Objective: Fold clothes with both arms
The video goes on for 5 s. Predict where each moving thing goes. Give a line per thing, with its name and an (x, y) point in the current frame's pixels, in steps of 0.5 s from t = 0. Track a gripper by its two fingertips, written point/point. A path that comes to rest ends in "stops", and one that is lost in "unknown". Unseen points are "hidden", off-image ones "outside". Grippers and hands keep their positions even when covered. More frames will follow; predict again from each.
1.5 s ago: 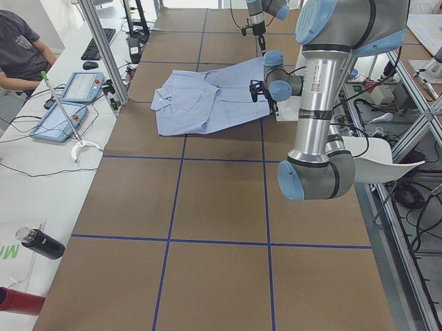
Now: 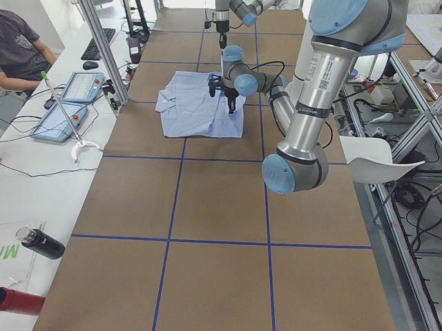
light blue shirt: (205, 103) (201, 102) (197, 102) (195, 102) (193, 102) (191, 102) stops
robot's left gripper: (232, 113)/(232, 113) (218, 112)/(218, 112) (208, 111)/(208, 111) (200, 111)/(200, 111) (187, 111)/(187, 111) (180, 113)/(180, 113) (175, 120)/(175, 120) (174, 122)/(174, 121) (175, 121)/(175, 120) (175, 121)/(175, 120) (175, 123)/(174, 110)
robot's right gripper: (226, 56)/(226, 56) (211, 53)/(211, 53) (199, 45)/(200, 45) (190, 47)/(190, 47) (183, 49)/(183, 49) (177, 51)/(177, 51) (176, 54)/(176, 54) (179, 55)/(179, 55) (180, 58)/(180, 58) (179, 59)/(180, 59) (179, 57)/(184, 54)

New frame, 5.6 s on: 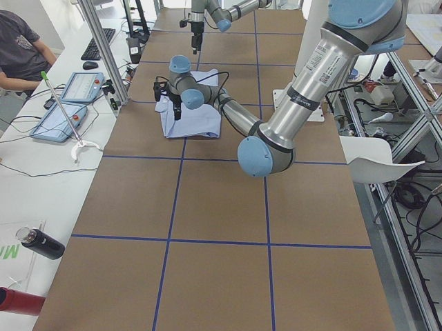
light blue shirt: (190, 103) (190, 103) (190, 103) (192, 102) (196, 99) (200, 96) (210, 92) (230, 85) (243, 82) (245, 82) (247, 83)
robot's left gripper: (177, 118)/(175, 103) (177, 117)/(175, 102) (177, 117)/(175, 102) (177, 117)/(175, 102) (177, 118)/(175, 103) (177, 118)/(175, 103) (177, 115)/(175, 100) (179, 114)/(177, 99) (181, 115)/(179, 100) (195, 113)/(193, 98) (222, 110)/(218, 97)
robot's right gripper: (207, 62)/(210, 58) (218, 72)/(220, 67) (218, 73)/(220, 69) (217, 74)/(218, 70) (218, 73)/(218, 72) (223, 67)/(223, 67) (244, 61)/(244, 61) (271, 60)/(271, 60) (287, 59)/(287, 59) (273, 60)/(274, 56) (243, 49)/(245, 47)

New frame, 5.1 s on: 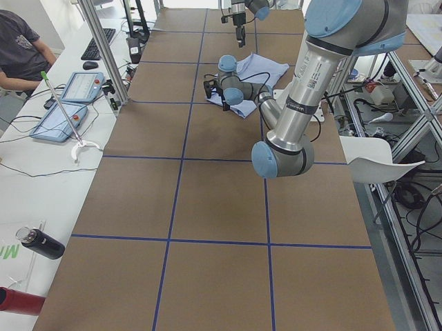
light blue shirt: (247, 83) (247, 83) (247, 83) (247, 83) (247, 83) (245, 83) (242, 83) (233, 87) (224, 90) (216, 92) (209, 94)
robot's left gripper: (226, 110)/(222, 97) (240, 113)/(236, 101) (244, 118)/(240, 106) (247, 119)/(244, 109) (247, 115)/(245, 109) (244, 109)/(244, 109) (232, 108)/(231, 108) (209, 107)/(209, 107) (186, 109)/(186, 109) (171, 109)/(171, 109) (165, 107)/(165, 106)
robot's right gripper: (240, 47)/(242, 45) (231, 41)/(233, 40) (229, 41)/(231, 40) (229, 41)/(231, 40) (228, 41)/(231, 40) (228, 41)/(230, 40) (222, 40)/(225, 39) (218, 40)/(221, 38) stops

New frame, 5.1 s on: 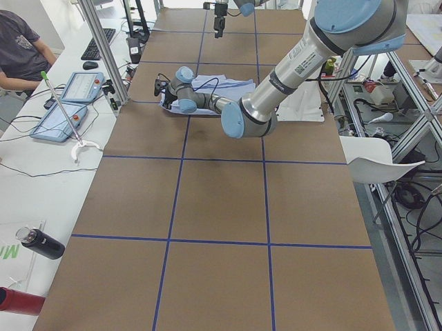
robot's left gripper: (164, 106)/(164, 106) (162, 106)/(162, 103) (162, 107)/(163, 94) (179, 115)/(179, 100) (190, 113)/(191, 97) (194, 111)/(194, 95) (195, 113)/(195, 97) (196, 113)/(196, 97) (197, 113)/(197, 97) (198, 113)/(198, 97) (200, 110)/(200, 95)
robot's right gripper: (216, 38)/(220, 37) (216, 39)/(220, 38) (216, 40)/(220, 38) (218, 48)/(220, 46) (222, 69)/(222, 62) (231, 82)/(227, 72) (237, 86)/(232, 76) (237, 87)/(232, 76) (234, 85)/(230, 75) (231, 80)/(226, 70) (227, 73)/(223, 62)

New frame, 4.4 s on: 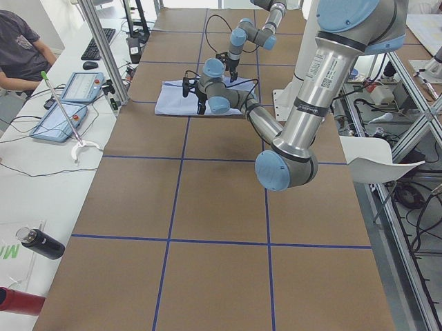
robot's left gripper: (198, 113)/(198, 97) (200, 111)/(199, 96) (200, 109)/(200, 93) (204, 110)/(203, 94) (229, 111)/(227, 96) (243, 115)/(241, 103) (247, 116)/(245, 106) (247, 116)/(246, 110) (246, 112)/(246, 112) stops
robot's right gripper: (231, 82)/(227, 71) (228, 74)/(224, 64) (223, 70)/(219, 60) (220, 70)/(216, 61) (225, 67)/(222, 59) (227, 65)/(225, 59) (227, 65)/(225, 59) (227, 65)/(225, 59) (227, 66)/(226, 60) (238, 76)/(240, 69) (246, 82)/(252, 76)

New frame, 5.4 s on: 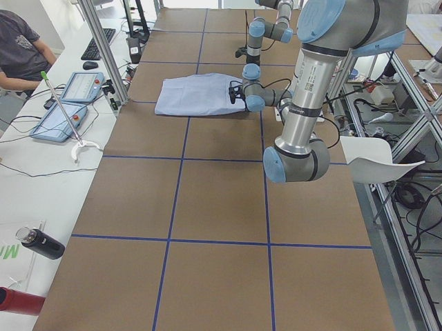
light blue shirt: (205, 95) (205, 95) (205, 95) (205, 95) (205, 95) (205, 95) (206, 95) (211, 95) (216, 96) (222, 96) (228, 98)
robot's left gripper: (247, 110)/(247, 110) (247, 110)/(247, 110) (246, 110)/(246, 110) (246, 110)/(246, 110) (246, 110)/(246, 110) (246, 110)/(246, 110) (246, 110)/(246, 110) (247, 104)/(247, 104) (254, 100)/(254, 99) (264, 98)/(264, 98) (281, 91)/(281, 91)
robot's right gripper: (246, 84)/(253, 78) (246, 87)/(253, 80) (246, 88)/(254, 81) (247, 88)/(254, 81) (249, 87)/(252, 84) (248, 87)/(251, 85) (249, 86)/(249, 85) (249, 82)/(249, 82) (255, 76)/(255, 76) (266, 68)/(266, 68) (275, 62)/(276, 62)

